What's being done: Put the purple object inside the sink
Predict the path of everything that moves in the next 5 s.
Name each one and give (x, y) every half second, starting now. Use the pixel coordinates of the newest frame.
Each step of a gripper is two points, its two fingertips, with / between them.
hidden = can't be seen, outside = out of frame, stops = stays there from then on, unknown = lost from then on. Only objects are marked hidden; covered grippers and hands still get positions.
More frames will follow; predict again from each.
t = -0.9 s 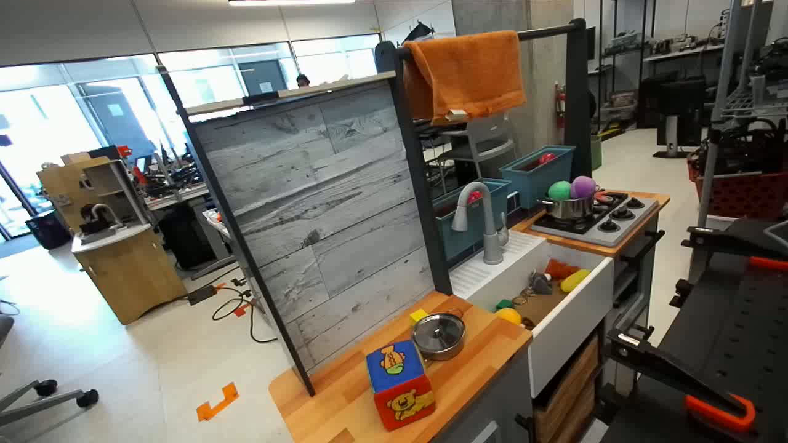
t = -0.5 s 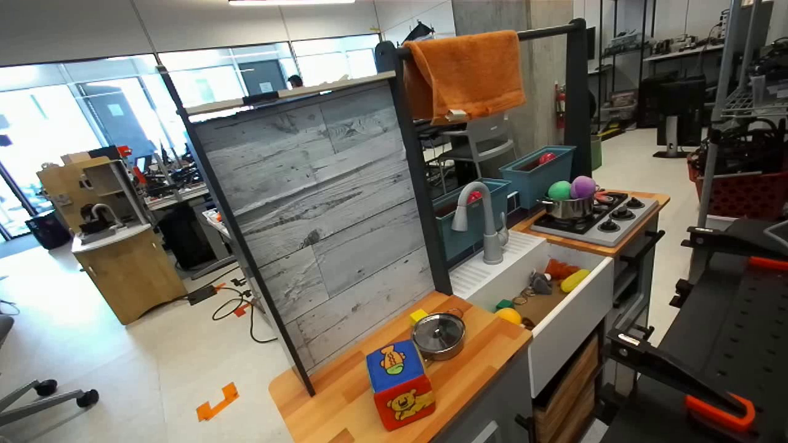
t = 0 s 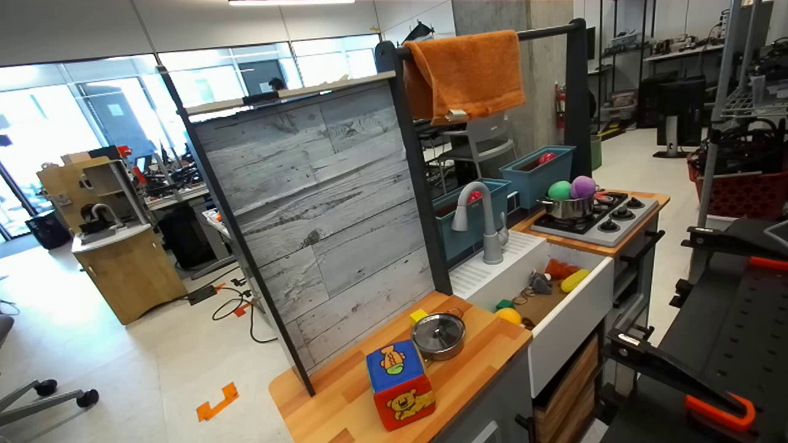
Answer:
gripper: outside outside (640, 73)/(588, 69) (597, 113)/(551, 104) (590, 142)/(548, 134) (592, 141)/(554, 133) (590, 161)/(557, 152) (595, 172)/(565, 164) (596, 187)/(570, 179) (592, 186)/(569, 178) (596, 190)/(573, 183)

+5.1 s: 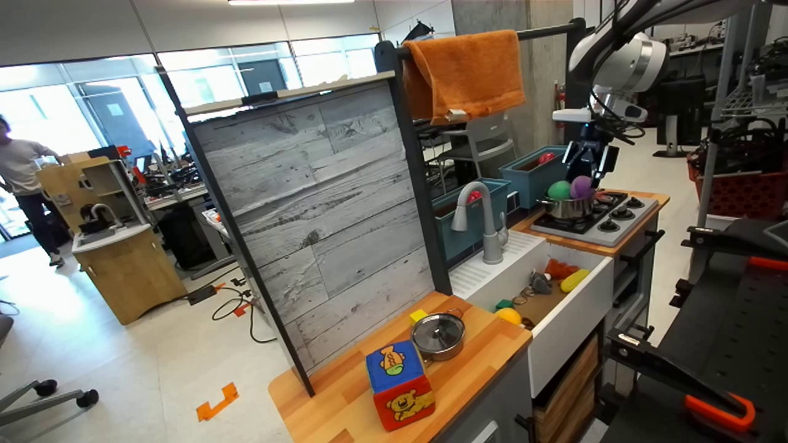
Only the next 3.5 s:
purple plush ball: (582, 188) (584, 189) (584, 188) (577, 184) (564, 180) (561, 201) (537, 258) (508, 294)
gripper: (596, 190)/(573, 184) (588, 192)/(574, 188) (580, 188)/(579, 188) (567, 182)/(567, 182) (556, 172)/(555, 172) (552, 177)/(552, 177) (562, 179)/(545, 180) (574, 173)/(538, 177)

